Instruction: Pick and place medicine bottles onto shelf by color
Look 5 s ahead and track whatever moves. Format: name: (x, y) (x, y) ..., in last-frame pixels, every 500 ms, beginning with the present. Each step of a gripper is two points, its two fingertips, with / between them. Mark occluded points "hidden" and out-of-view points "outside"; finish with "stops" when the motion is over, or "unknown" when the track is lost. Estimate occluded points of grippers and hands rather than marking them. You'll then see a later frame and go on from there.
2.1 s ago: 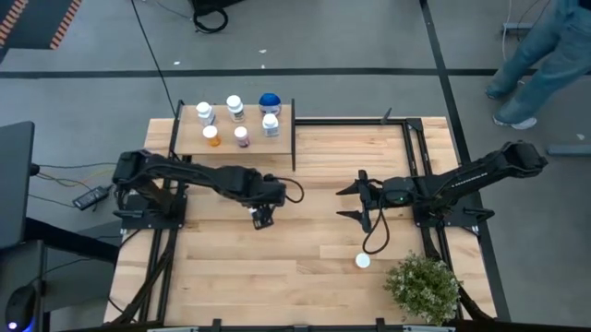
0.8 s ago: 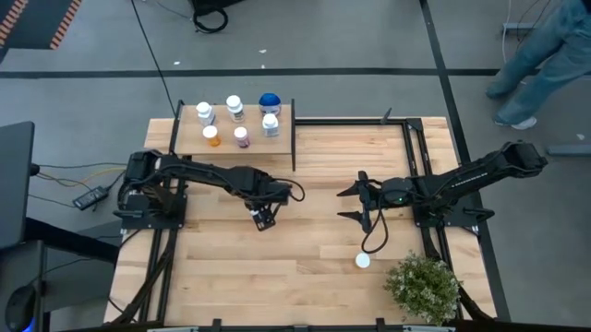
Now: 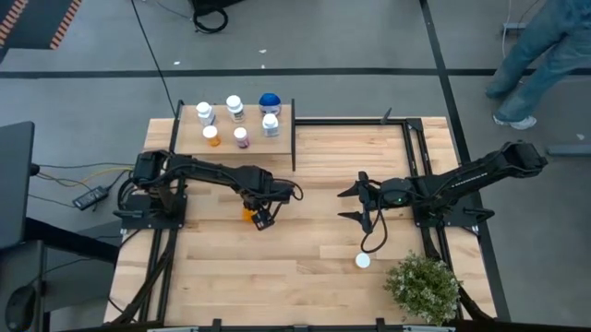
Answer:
orange pill bottle with white cap: (250, 213) (244, 216) (244, 216) (243, 217) (239, 217) (239, 213) hidden hidden (203, 153) (189, 143) (183, 139)
robot's left gripper: (252, 202)/(259, 216) (244, 205)/(251, 219) (248, 203)/(254, 218) (247, 206)/(252, 221) (245, 209)/(249, 221) (243, 206)/(247, 218) (253, 169)/(261, 181) (233, 149)/(244, 158) (201, 143)/(213, 149) (182, 132)/(196, 135) (175, 132)/(189, 131)

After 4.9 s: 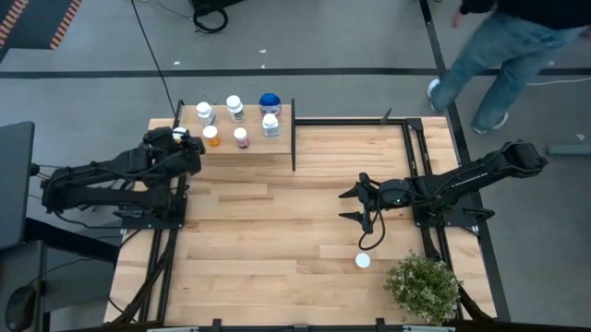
robot's left gripper: (174, 132)/(188, 131) (179, 133)/(192, 131) (182, 133)/(196, 131) (181, 133)/(197, 131) (179, 129)/(196, 128) (195, 120)/(211, 126) (237, 147)/(247, 159) (269, 174)/(276, 189) (278, 199)/(283, 215) (284, 209)/(289, 223) (284, 210)/(289, 223)
robot's right gripper: (338, 214)/(338, 197) (338, 214)/(338, 197) (339, 214)/(339, 197) (339, 214)/(339, 197) (339, 214)/(339, 197) (339, 217)/(338, 199) (337, 218)/(335, 200) (347, 245)/(344, 226) (361, 264)/(361, 241) (365, 270)/(365, 247) (361, 269)/(362, 247)

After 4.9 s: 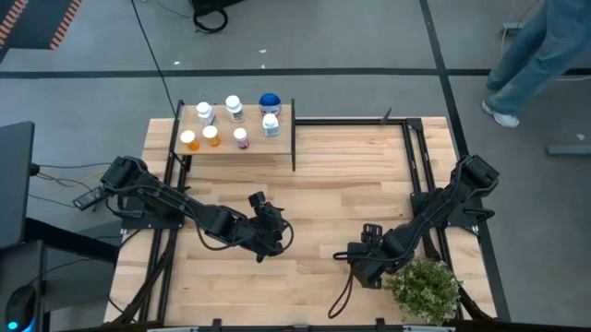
orange pill bottle with white cap: hidden hidden hidden hidden (305, 218) hidden hidden (271, 208) stops
robot's left gripper: (284, 209)/(289, 223) (284, 210)/(289, 223) (284, 210)/(288, 223) (270, 210)/(274, 223) (266, 211)/(268, 223) (262, 205)/(264, 216) (236, 192)/(239, 200) (234, 189)/(236, 196) (237, 189)/(240, 196) stops
robot's right gripper: (361, 269)/(362, 247) (362, 268)/(363, 250) (361, 266)/(361, 251) (347, 258)/(348, 242) (318, 232)/(318, 217) (296, 216)/(296, 201) (276, 214)/(275, 200) (273, 209)/(272, 196) (273, 212)/(272, 198) (273, 214)/(271, 199) (289, 214)/(287, 200)

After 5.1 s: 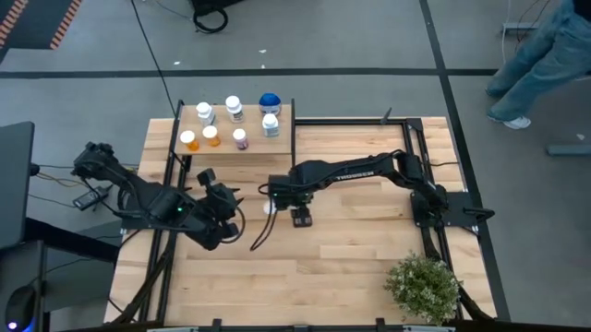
robot's left gripper: (240, 189)/(244, 197) (260, 193)/(264, 210) (265, 189)/(270, 204) (266, 197)/(271, 212) (271, 200)/(275, 215) (275, 202)/(276, 219) (278, 209)/(272, 225) (277, 206)/(270, 220) (274, 206)/(266, 221) stops
robot's right gripper: (296, 214)/(294, 200) (314, 207)/(313, 191) (343, 186)/(346, 168) (359, 192)/(362, 175) (362, 200)/(366, 184) (362, 200)/(365, 184) (360, 201)/(364, 184) stops

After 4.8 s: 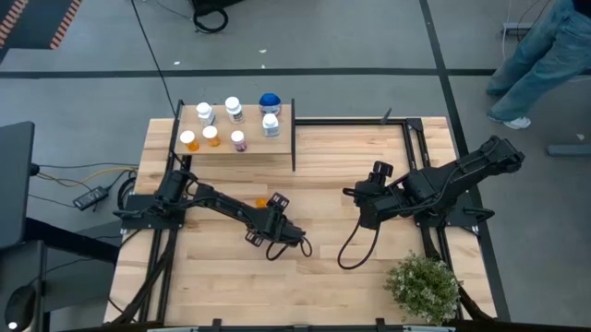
orange pill bottle with white cap: (262, 207) (260, 207) (258, 205) (258, 205) (259, 202) (260, 198) stops
robot's left gripper: (273, 207)/(265, 220) (272, 207)/(263, 218) (265, 208)/(255, 218) (263, 207)/(254, 217) (263, 207)/(250, 216) (256, 196)/(244, 206) (253, 192)/(257, 206) (257, 203)/(269, 215) (262, 197)/(277, 205) (254, 195)/(270, 202) (252, 197)/(269, 205)
robot's right gripper: (357, 201)/(361, 185) (357, 201)/(361, 185) (357, 201)/(361, 185) (357, 201)/(361, 185) (357, 202)/(361, 186) (357, 204)/(361, 188) (355, 206)/(360, 189) (352, 207)/(356, 190) (354, 203)/(356, 185) (348, 198)/(353, 181) (342, 197)/(349, 181)

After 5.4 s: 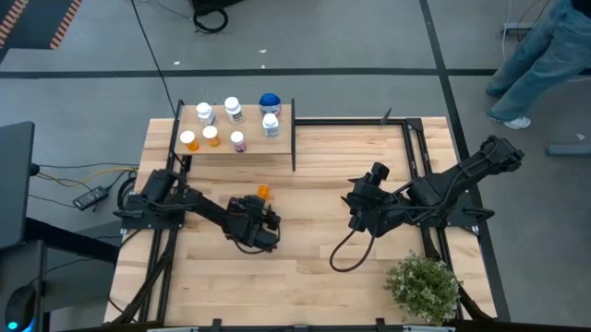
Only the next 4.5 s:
orange pill bottle with white cap: (262, 196) (262, 196) (263, 196) hidden hidden (252, 142) (256, 150) (261, 186) (268, 198) (274, 203)
robot's left gripper: (253, 197)/(270, 204) (255, 199)/(269, 205) (256, 200)/(267, 205) (257, 198)/(266, 206) (253, 185)/(261, 195) (240, 155)/(250, 165) (241, 152)/(249, 162) (246, 190)/(253, 202) (260, 200)/(266, 211) (265, 202)/(271, 213)
robot's right gripper: (342, 197)/(349, 181) (342, 198)/(349, 181) (342, 198)/(349, 181) (342, 198)/(349, 181) (342, 198)/(349, 181) (342, 198)/(348, 181) (340, 189)/(347, 172) (314, 216)/(316, 198) (289, 233)/(290, 214) (279, 222)/(282, 198)

